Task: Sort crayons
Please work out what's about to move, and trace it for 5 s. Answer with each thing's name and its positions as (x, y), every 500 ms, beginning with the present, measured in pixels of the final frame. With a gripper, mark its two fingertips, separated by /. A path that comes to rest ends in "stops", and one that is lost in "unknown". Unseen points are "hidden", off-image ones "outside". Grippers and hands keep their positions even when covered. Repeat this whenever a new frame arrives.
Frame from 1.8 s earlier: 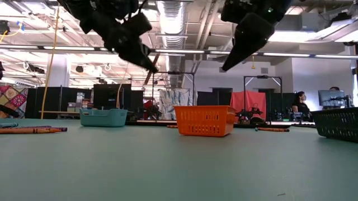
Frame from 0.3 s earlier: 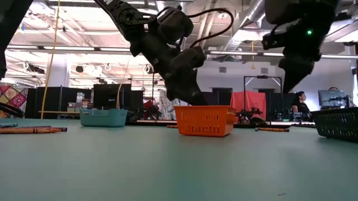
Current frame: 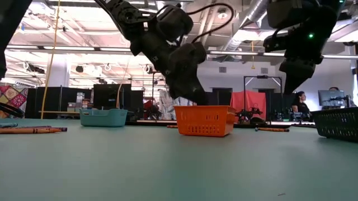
teal crayon: (258, 129) (258, 129) (258, 129) (258, 129) (255, 129) (250, 129) (244, 129) (242, 129) (240, 121) (232, 89) hidden
robot's left gripper: (207, 103)/(208, 101) (208, 80)/(205, 78) (193, 86)/(186, 86) (181, 100)/(174, 102) (160, 103)/(153, 105) (155, 90)/(148, 91) (161, 83)/(155, 84) (160, 83)/(154, 83) (169, 76)/(164, 76) (188, 41)/(187, 39) (200, 10)/(201, 7)
robot's right gripper: (287, 93)/(289, 88) (283, 97)/(286, 93) (262, 103)/(266, 101) (254, 118)/(259, 118) (250, 132)/(255, 132) (249, 126)/(254, 126) (237, 121)/(242, 121) (242, 136)/(246, 135) (246, 132)/(246, 132) (234, 92)/(234, 92) (222, 35)/(222, 35)

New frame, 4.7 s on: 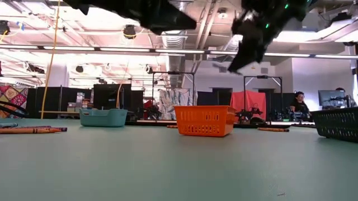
robot's left gripper: (196, 26)/(196, 24) outside outside outside outside outside outside outside outside outside outside
robot's right gripper: (229, 72)/(229, 72) (221, 13)/(221, 13) outside outside outside outside outside outside outside outside (209, 8)/(208, 13)

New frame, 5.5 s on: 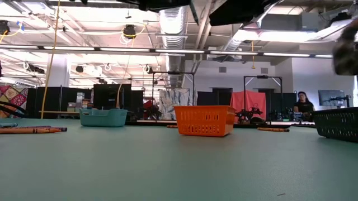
teal crayon: (191, 5) hidden (106, 136) (74, 138) (42, 139) (39, 137) (75, 132) (112, 132) (133, 131) (141, 131) (142, 131)
robot's left gripper: (190, 0)/(190, 0) (187, 1)/(187, 1) (182, 19)/(182, 19) (99, 92)/(80, 93) (42, 144)/(13, 148) (40, 141)/(39, 141) (84, 110)/(84, 110) (116, 79)/(116, 79) (127, 111)/(121, 112) (143, 131)/(135, 133) (142, 132)/(141, 132)
robot's right gripper: (211, 18)/(211, 23) (211, 18)/(211, 23) (214, 25)/(214, 29) (221, 31)/(220, 35) (222, 30)/(220, 35) (222, 28)/(221, 34) (223, 30)/(222, 35) (231, 34)/(229, 39) (230, 58)/(227, 61) (228, 75)/(226, 75) (228, 74)/(226, 75)

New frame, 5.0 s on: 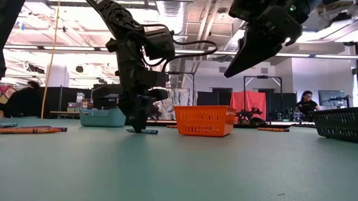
teal crayon: (142, 131) (141, 131) (143, 130) (142, 130) (140, 131) (138, 128) (130, 115) (118, 100) hidden hidden hidden
robot's left gripper: (142, 132)/(141, 132) (136, 128)/(136, 128) (131, 106)/(131, 106) (145, 125)/(136, 126) (141, 136)/(136, 138) (137, 138)/(137, 138) (132, 116)/(132, 116) (121, 102)/(121, 102) (112, 96)/(112, 96) stops

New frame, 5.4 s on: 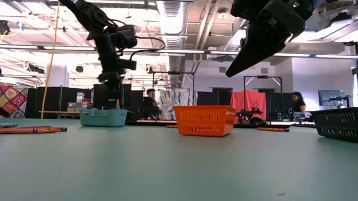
orange crayon: (271, 130) (271, 130) (271, 130) (271, 130) (271, 130) (269, 130) (266, 130) (264, 129) (258, 128) (240, 109) (219, 91)
robot's left gripper: (122, 96)/(121, 98) (146, 90)/(143, 91) (163, 63)/(156, 63) (162, 23)/(149, 19) (155, 39)/(142, 36) (152, 37)/(138, 33) (150, 36)/(134, 32) (150, 36)/(134, 32) (149, 37)/(134, 33) (152, 39)/(137, 35) (153, 40)/(139, 36)
robot's right gripper: (229, 73)/(227, 75) (227, 75)/(226, 76) (225, 78)/(225, 78) (240, 101)/(243, 98) (260, 112)/(264, 109) (261, 118)/(267, 117) (263, 131)/(269, 129) (262, 130)/(263, 130) (259, 129)/(259, 129) (244, 110)/(244, 110) (216, 89)/(216, 89)

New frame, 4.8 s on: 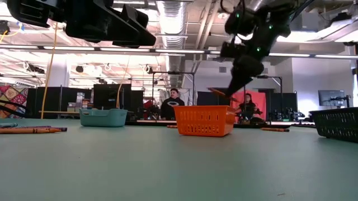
orange crayon: (224, 95) (211, 85) hidden hidden hidden hidden hidden hidden hidden hidden hidden
robot's right gripper: (226, 96)/(226, 96) (213, 86)/(213, 86) (212, 95)/(212, 95) (214, 96)/(211, 94) (216, 92)/(214, 88) (265, 111)/(266, 108) (268, 119)/(272, 118) (267, 119)/(270, 118) (272, 127)/(276, 127) (271, 127)/(274, 127) (275, 131)/(277, 131)

